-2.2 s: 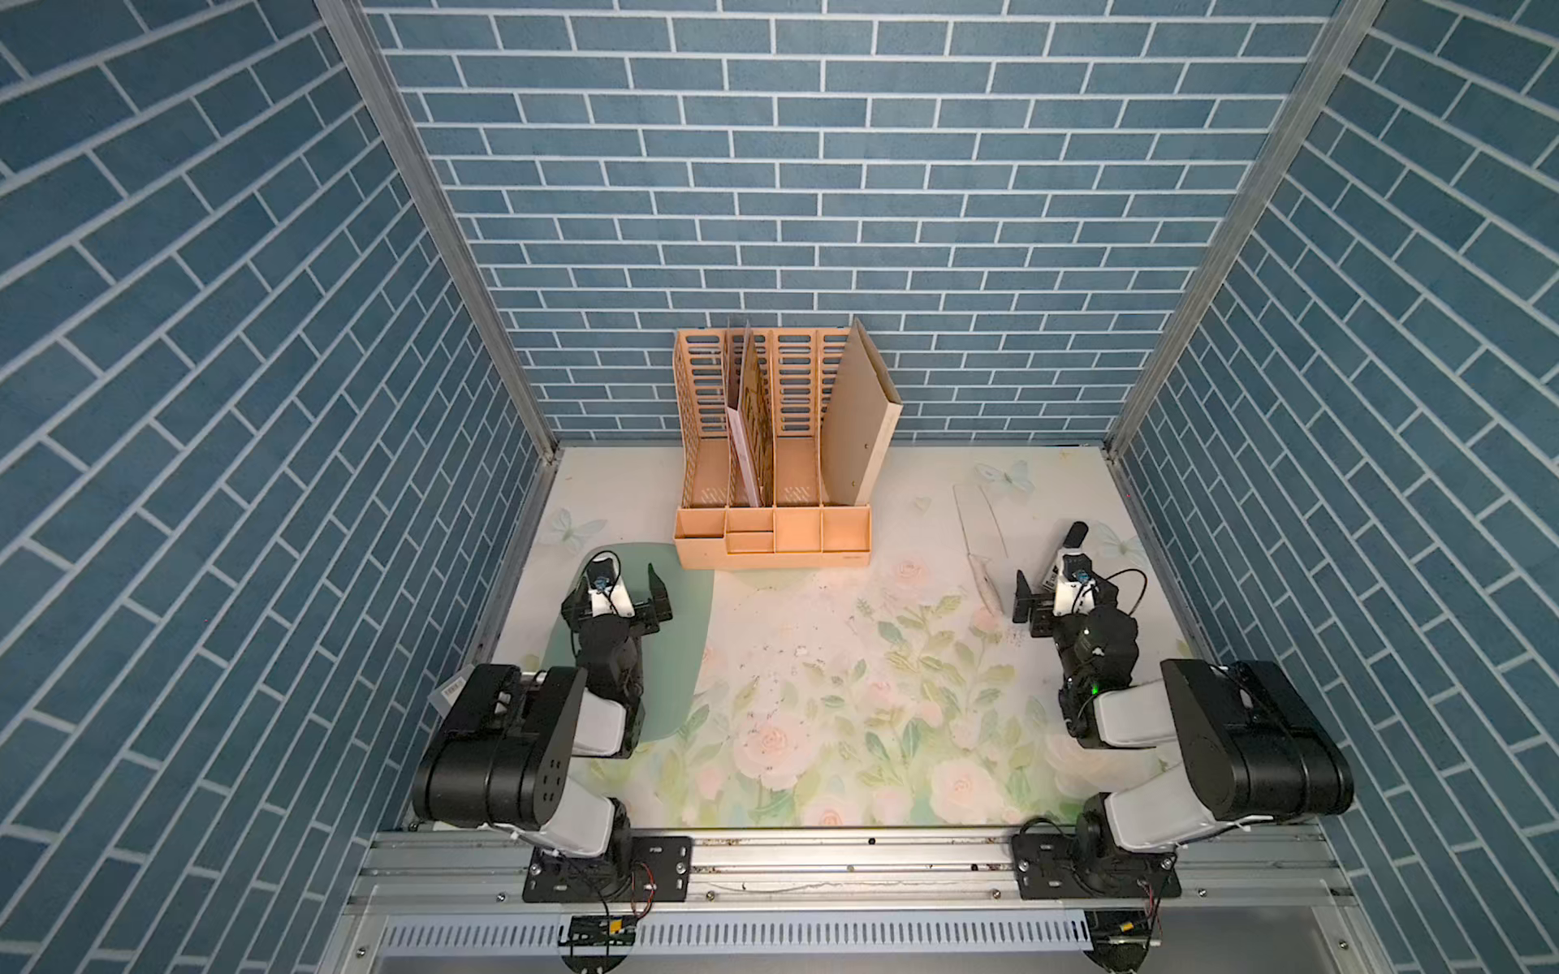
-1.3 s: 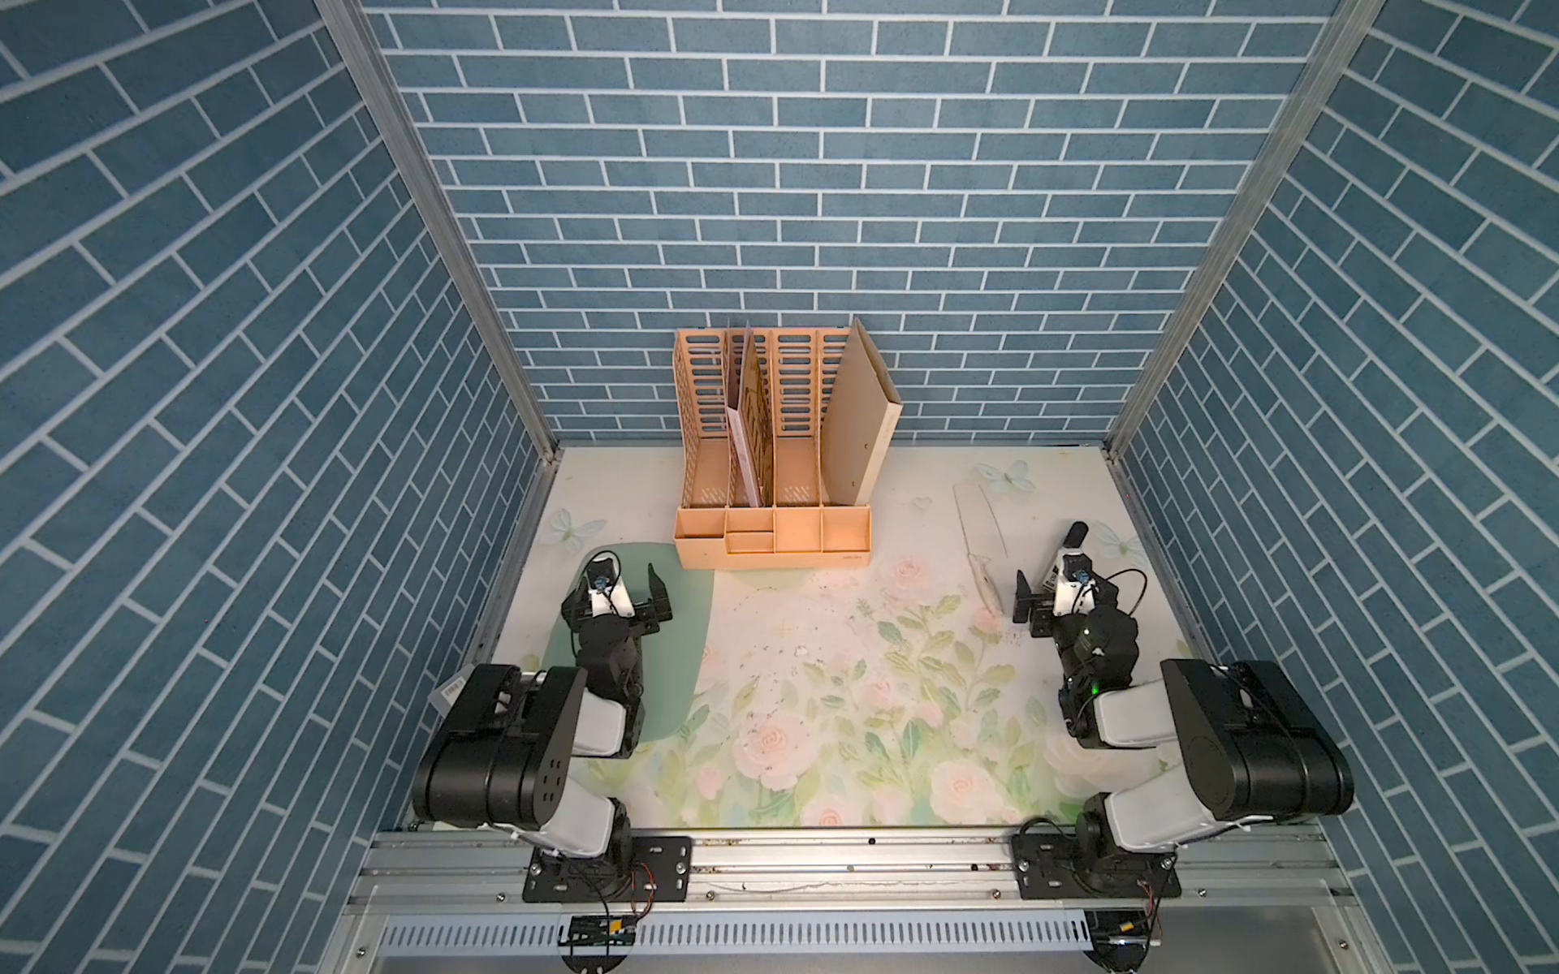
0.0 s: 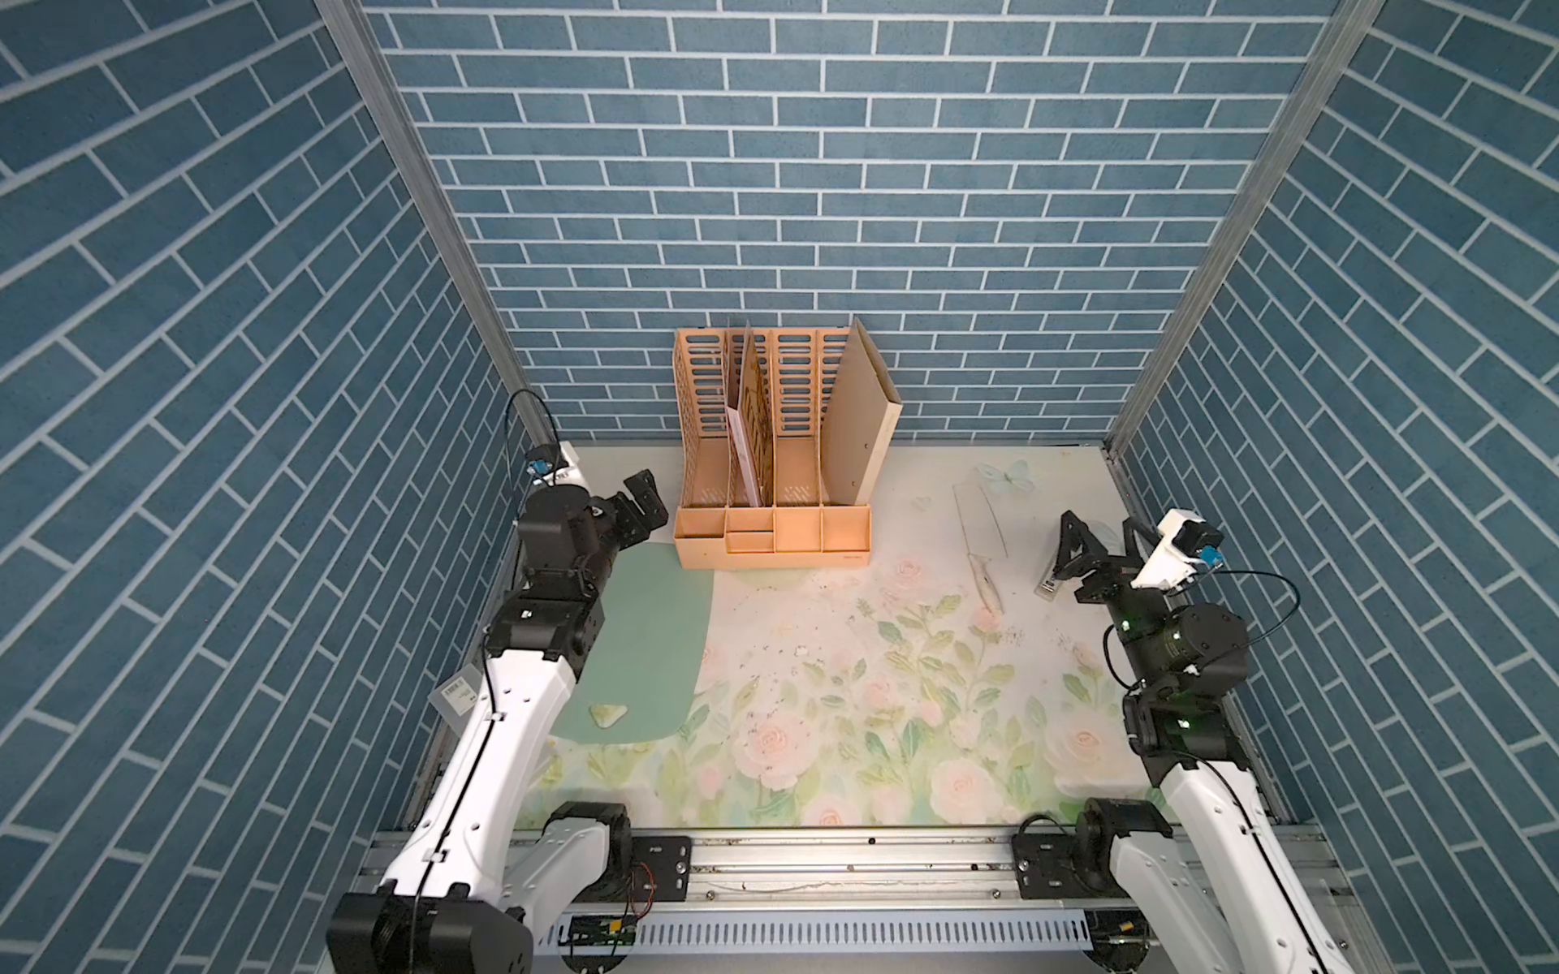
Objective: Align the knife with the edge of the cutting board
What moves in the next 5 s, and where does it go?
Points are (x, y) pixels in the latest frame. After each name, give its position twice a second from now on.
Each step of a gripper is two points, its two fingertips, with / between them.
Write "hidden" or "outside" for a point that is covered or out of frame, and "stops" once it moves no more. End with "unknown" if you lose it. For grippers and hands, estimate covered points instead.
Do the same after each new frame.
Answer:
green cutting board: (628, 640) (628, 640) (628, 640) (628, 640) (628, 640) (630, 640) (633, 640) (679, 648) (704, 655) (700, 659) (695, 664)
left gripper: (609, 494)/(648, 472) (658, 551)/(687, 547) (706, 607)/(725, 621) (667, 588)/(687, 604) (605, 549)/(629, 564) (571, 529)/(597, 545) (580, 538)/(604, 555) (618, 561)/(642, 584) (641, 579)/(665, 606) (641, 589)/(665, 617) (641, 600)/(665, 629)
right gripper: (1067, 511)/(1130, 519) (1038, 558)/(1080, 578) (1009, 604)/(1031, 638) (996, 621)/(1017, 660) (987, 630)/(1012, 672) (979, 638)/(1006, 681) (972, 645)/(1001, 687) (914, 662)/(945, 696) (860, 675)/(891, 703) (810, 681)/(839, 707) (761, 688)/(788, 711)

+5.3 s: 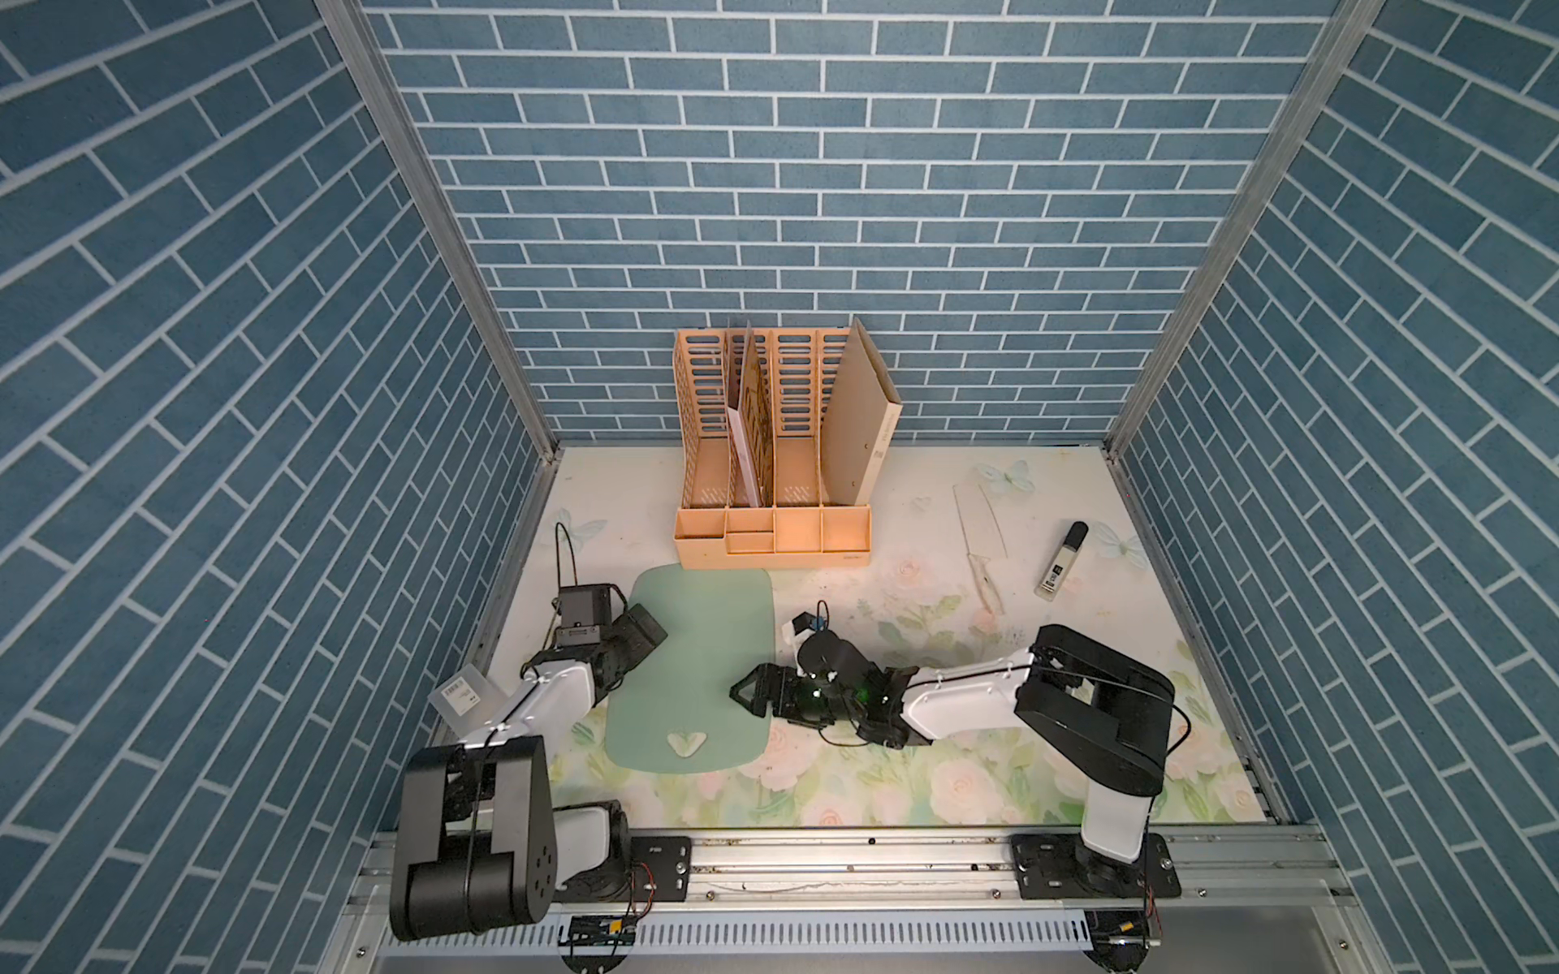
green cutting board: (692, 667) (705, 674) (718, 675) (720, 681) (729, 690) (739, 699) (750, 709) (755, 713) (755, 713) (759, 709) (778, 688)
left gripper: (641, 606)/(665, 636) (657, 599)/(681, 630) (681, 587)/(702, 617) (700, 577)/(719, 609) (727, 569)/(744, 602) (755, 562)/(770, 595) (749, 562)/(763, 599) (704, 628)/(724, 664) (671, 685)/(695, 719) (680, 686)/(704, 720) (702, 649)/(724, 683)
right gripper: (731, 692)/(758, 713) (741, 709)/(768, 732) (740, 708)/(763, 734) (736, 720)/(757, 748) (772, 687)/(793, 714) (809, 654)/(828, 679) (839, 649)/(855, 675) stops

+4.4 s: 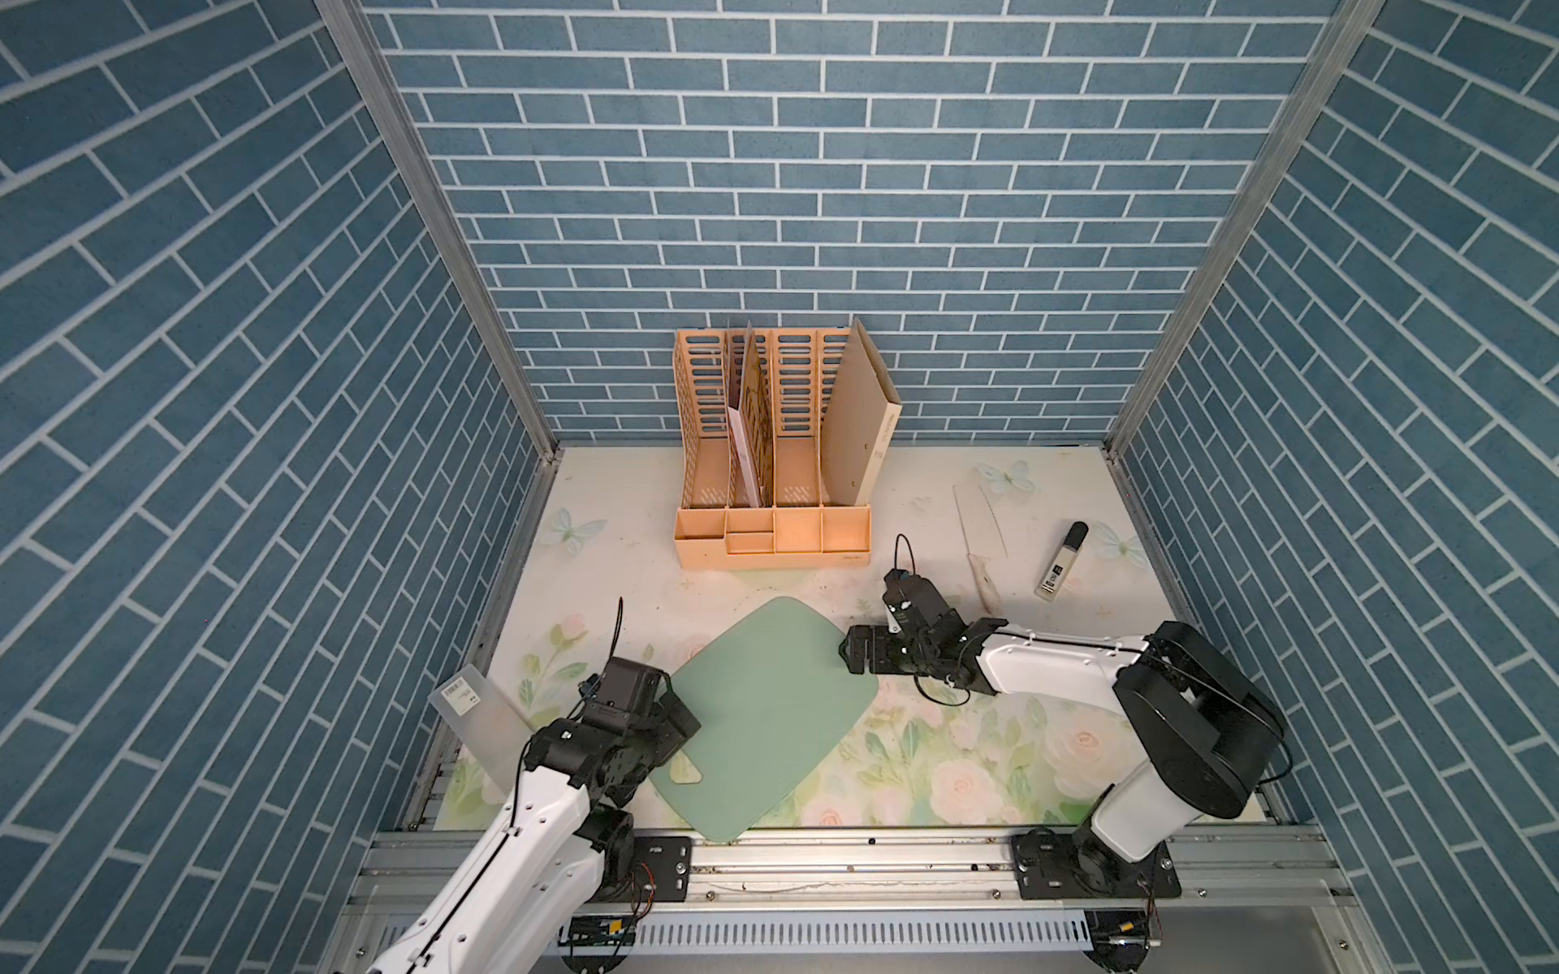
green cutting board: (755, 713) (776, 691) (785, 679) (787, 677) (779, 679) (783, 675) (784, 674) (780, 676) (802, 671) (808, 672) (820, 666)
left gripper: (675, 694)/(699, 728) (700, 655)/(722, 689) (706, 625)/(725, 661) (703, 650)/(724, 688) (705, 647)/(725, 685) (722, 610)/(738, 647) (712, 635)/(727, 675) (713, 631)/(728, 670) (730, 612)/(742, 651) (733, 615)/(745, 654) (745, 614)/(757, 653)
right gripper: (840, 645)/(853, 672) (843, 650)/(857, 677) (869, 628)/(881, 655) (860, 623)/(874, 646) (838, 641)/(854, 666) (849, 647)/(868, 674) (854, 648)/(872, 673) (847, 662)/(866, 689) (858, 656)/(879, 685) (887, 637)/(905, 665) (888, 631)/(905, 658)

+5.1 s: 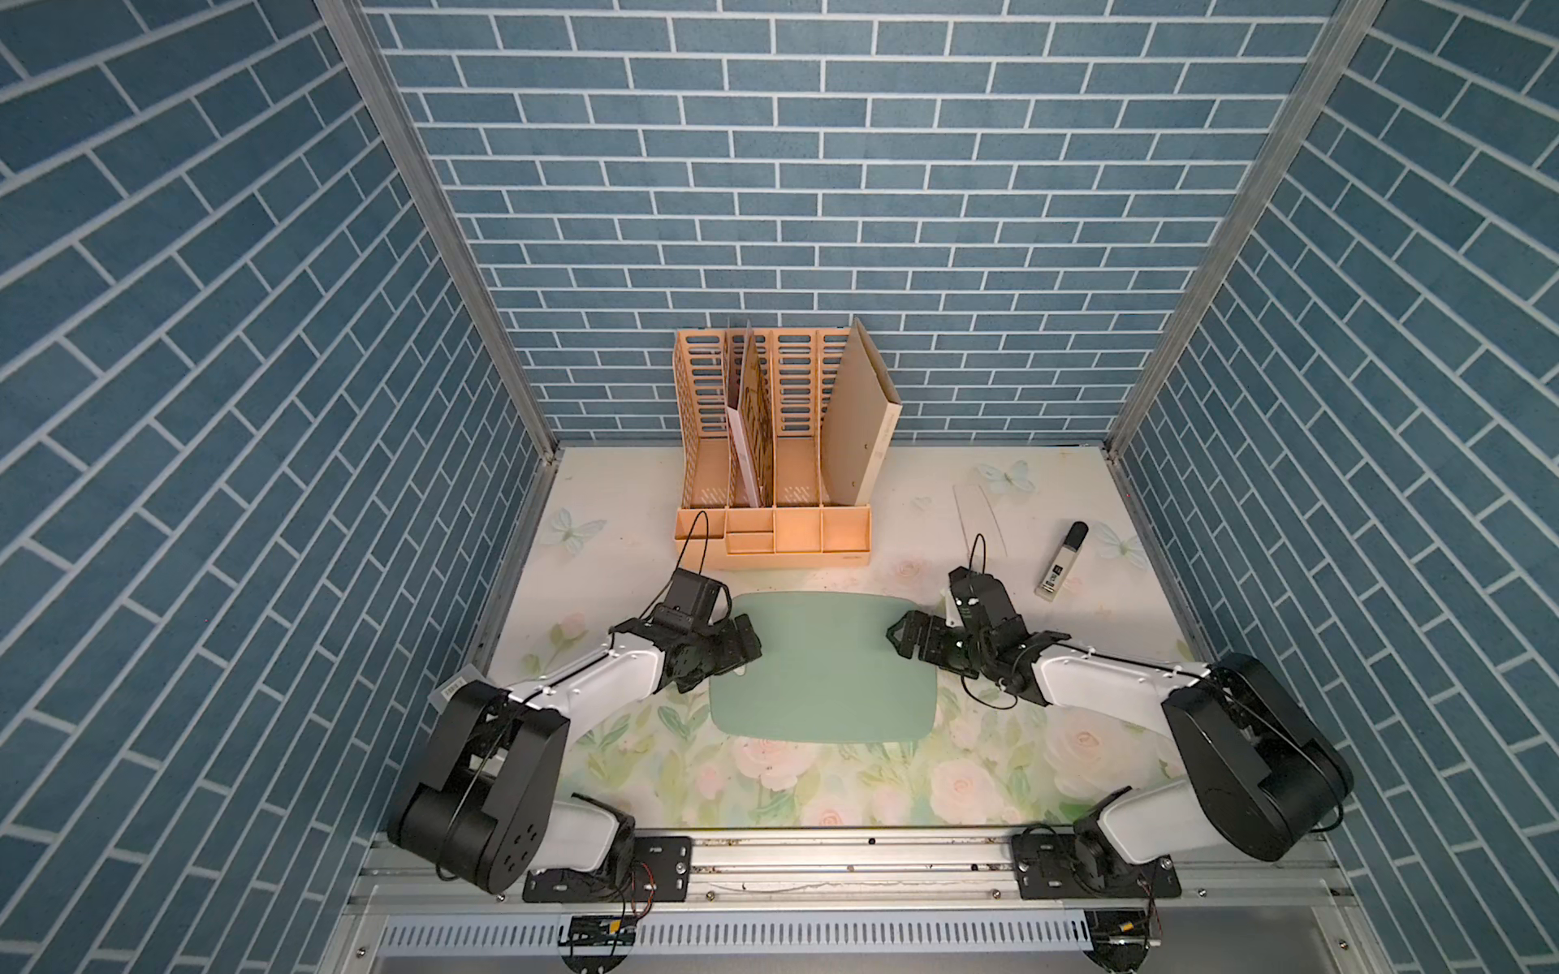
left gripper: (748, 614)/(760, 653) (752, 606)/(764, 642) (757, 604)/(769, 642) (750, 593)/(762, 634) (741, 578)/(753, 624) (731, 584)/(741, 633) (723, 594)/(731, 643) stops
right gripper: (887, 631)/(904, 657) (887, 614)/(902, 639) (887, 611)/(901, 637) (920, 573)/(928, 603) (961, 524)/(961, 560) (960, 524)/(960, 560) (962, 535)/(966, 572) (960, 536)/(965, 573) (960, 536)/(962, 570) (960, 536)/(962, 570) (967, 521)/(970, 555)

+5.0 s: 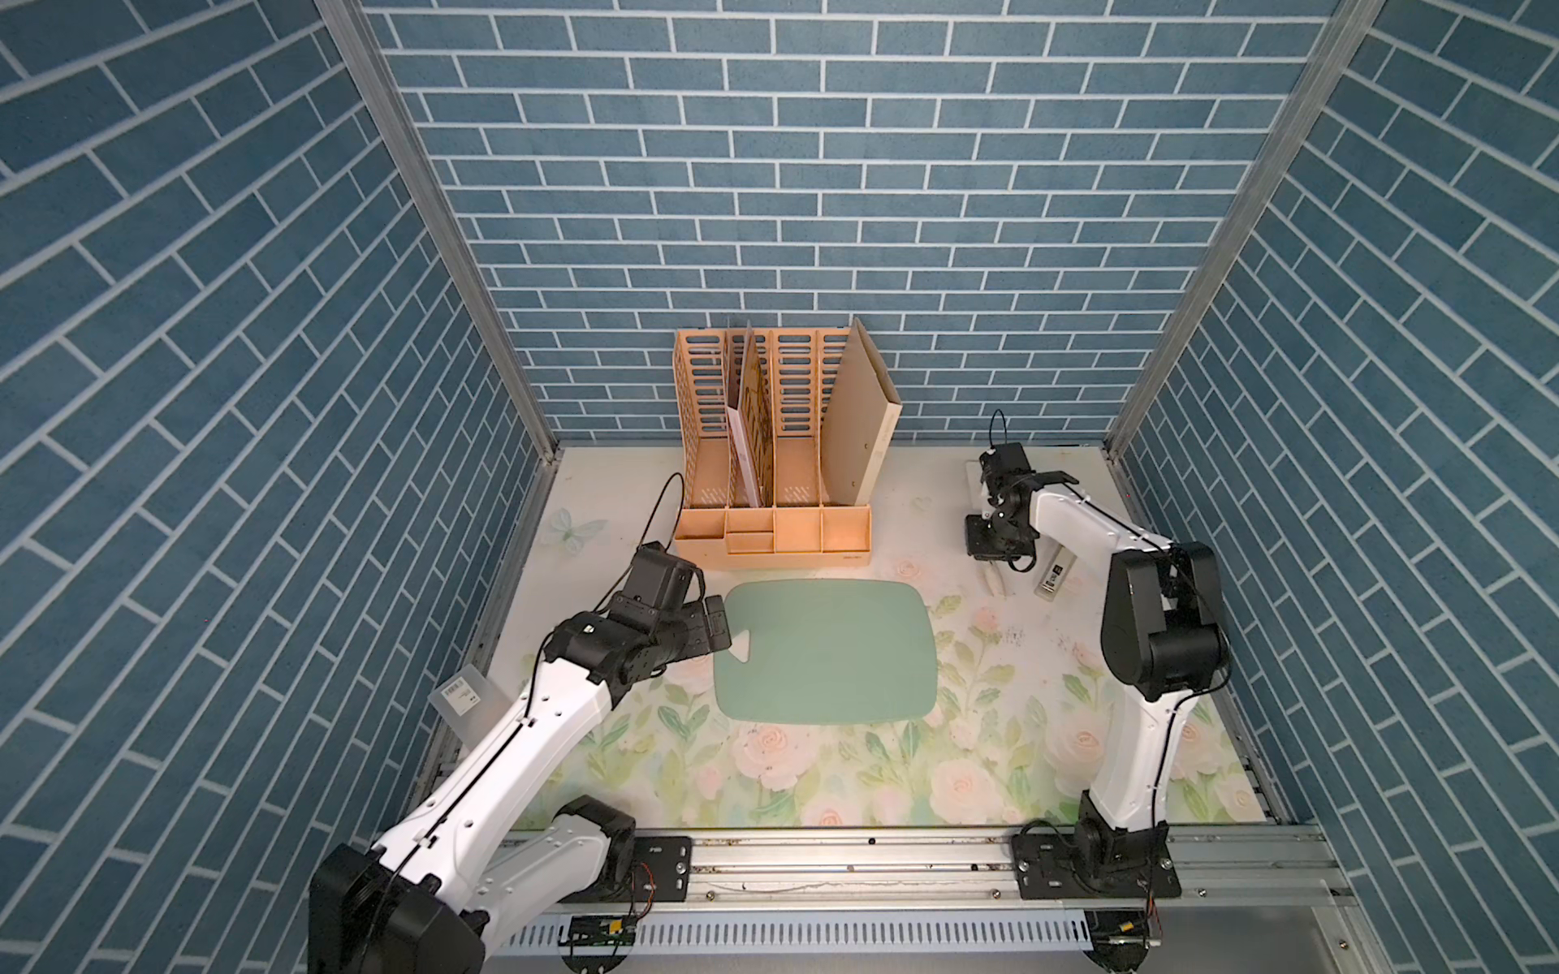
white knife: (984, 524) (984, 531) (967, 567) (938, 609) (908, 643) (899, 657) (899, 664) (908, 673) (906, 677) stops
right gripper: (967, 521)/(970, 555) (967, 528)/(970, 562) (950, 567)/(950, 601) (921, 606)/(921, 643) (887, 650)/(887, 684) (875, 662)/(875, 696) (870, 674)/(870, 710) (878, 688)/(878, 724) (876, 692)/(876, 729) (876, 702)/(876, 739) (879, 709)/(879, 745)

